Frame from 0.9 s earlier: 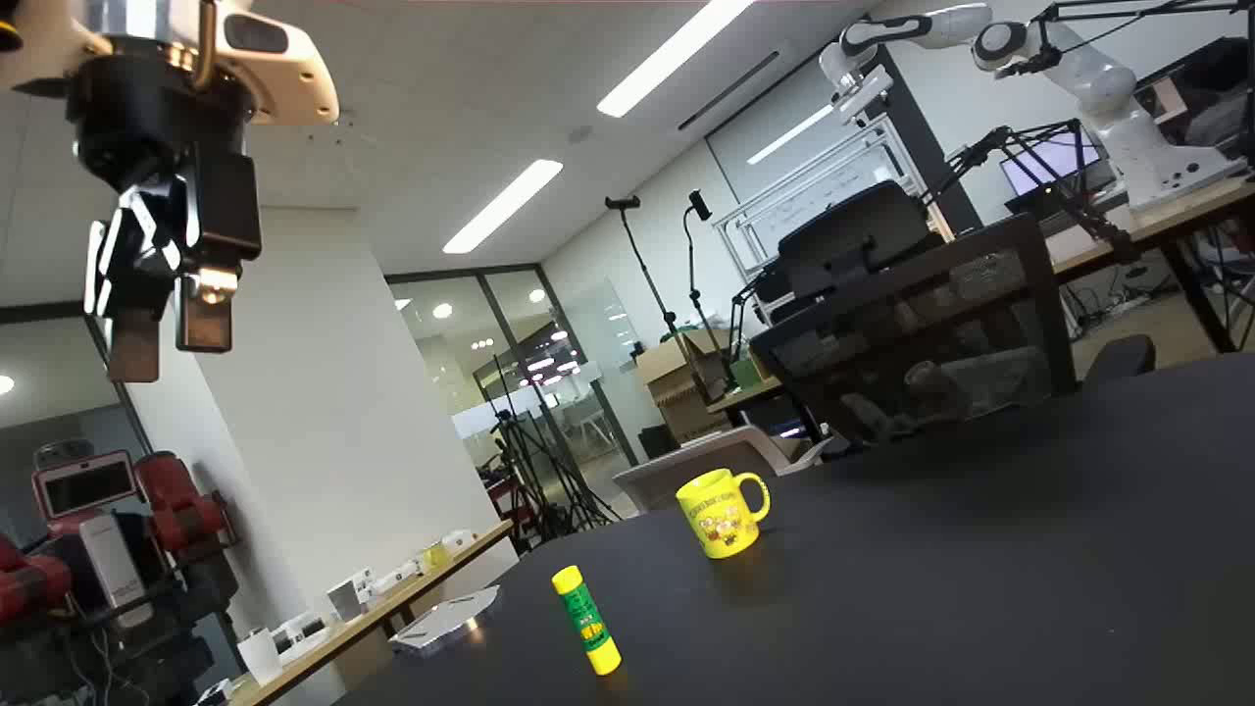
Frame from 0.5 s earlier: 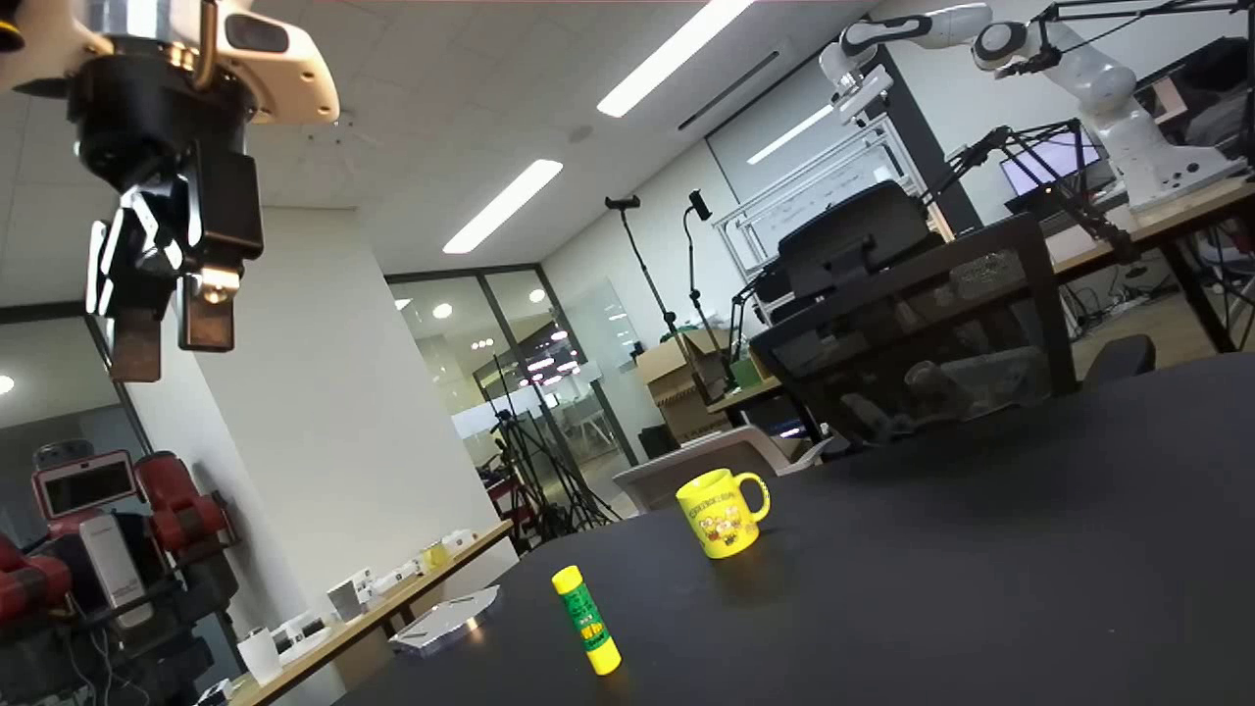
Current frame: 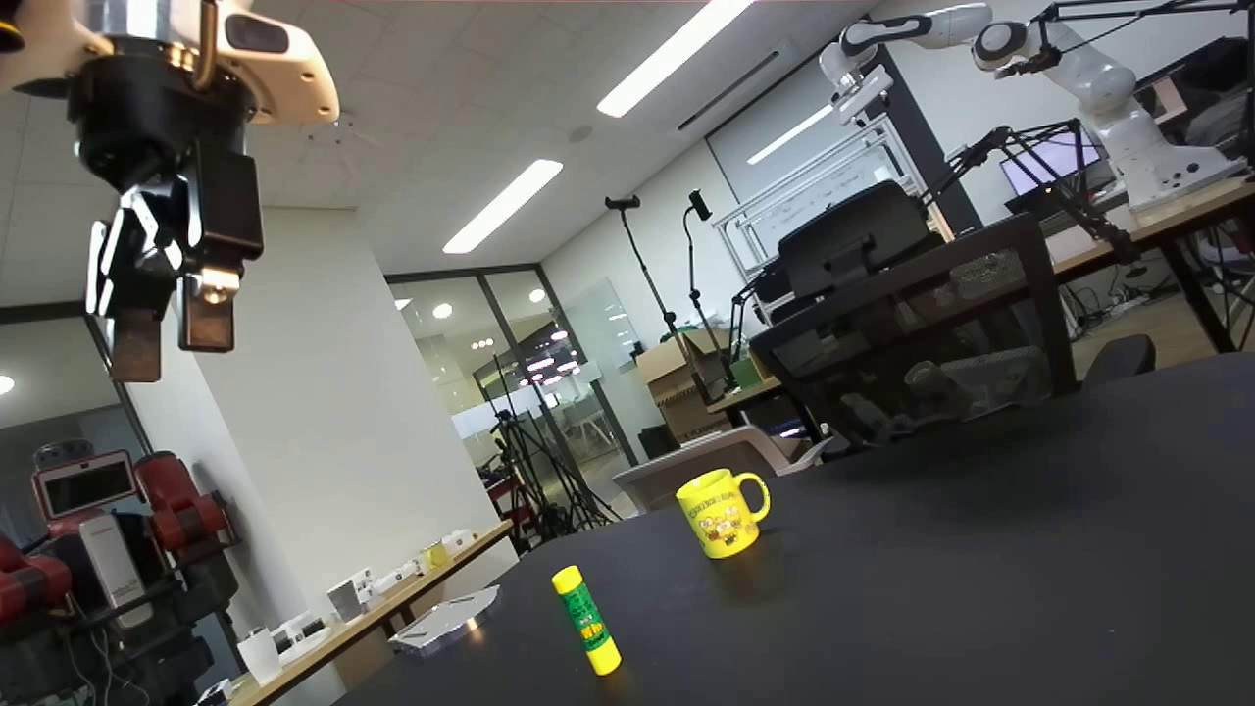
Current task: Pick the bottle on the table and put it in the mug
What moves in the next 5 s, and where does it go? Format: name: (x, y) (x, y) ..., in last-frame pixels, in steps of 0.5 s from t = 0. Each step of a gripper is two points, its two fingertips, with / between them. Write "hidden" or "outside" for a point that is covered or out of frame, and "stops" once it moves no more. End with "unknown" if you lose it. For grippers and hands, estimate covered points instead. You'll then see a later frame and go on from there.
black two-finger gripper: (135, 377)/(206, 347) (249, 395)/(349, 336) (376, 422)/(484, 355) (398, 458)/(499, 399) (403, 459)/(504, 400) (446, 470)/(535, 414) (477, 502)/(559, 449) (498, 543)/(577, 492) (519, 585)/(596, 535) (539, 601)/(609, 559) (552, 607)/(594, 585)

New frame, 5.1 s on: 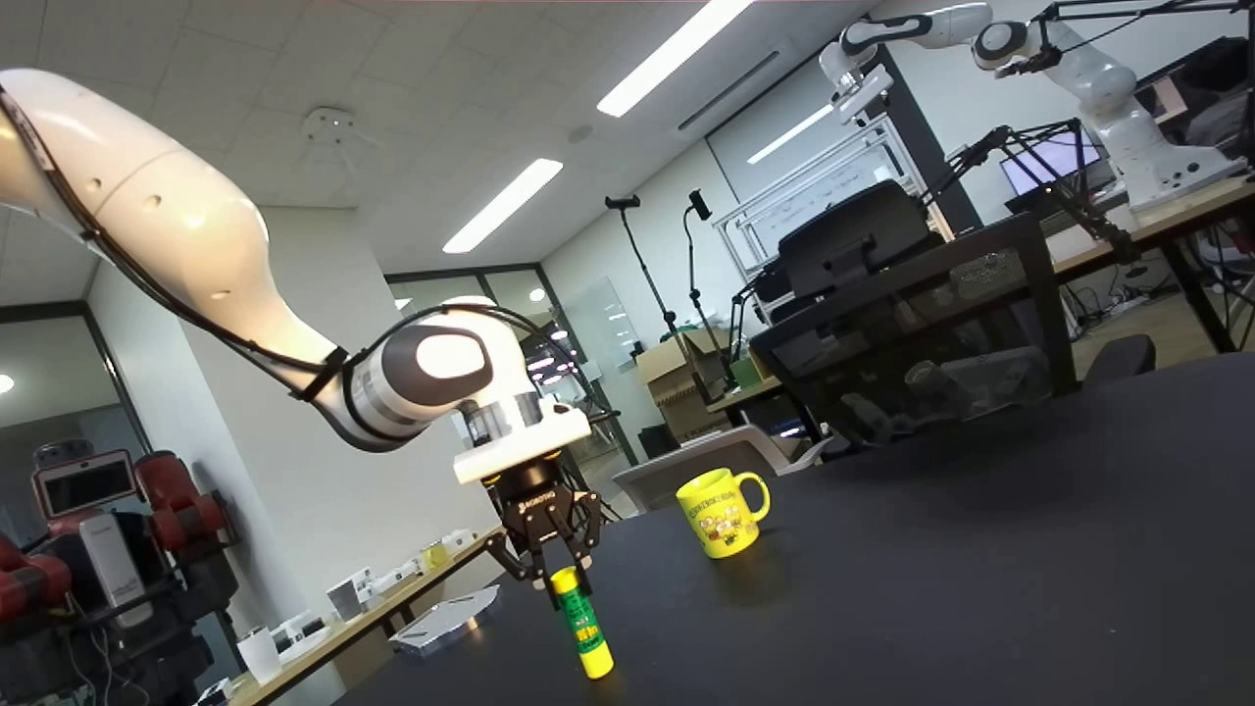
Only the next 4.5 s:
green and yellow glue stick: (582, 624) (607, 553) (636, 467) (649, 449) (667, 447) (685, 446) (700, 454) (708, 475) (712, 490) (718, 498)
black two-finger gripper: (555, 608)/(588, 592) (584, 538)/(612, 524) (611, 457)/(638, 441) (620, 439)/(649, 421) (641, 437)/(668, 420) (662, 435)/(687, 419) (679, 444)/(702, 428) (687, 466)/(710, 451) (683, 471)/(714, 451) (669, 459)/(720, 428)

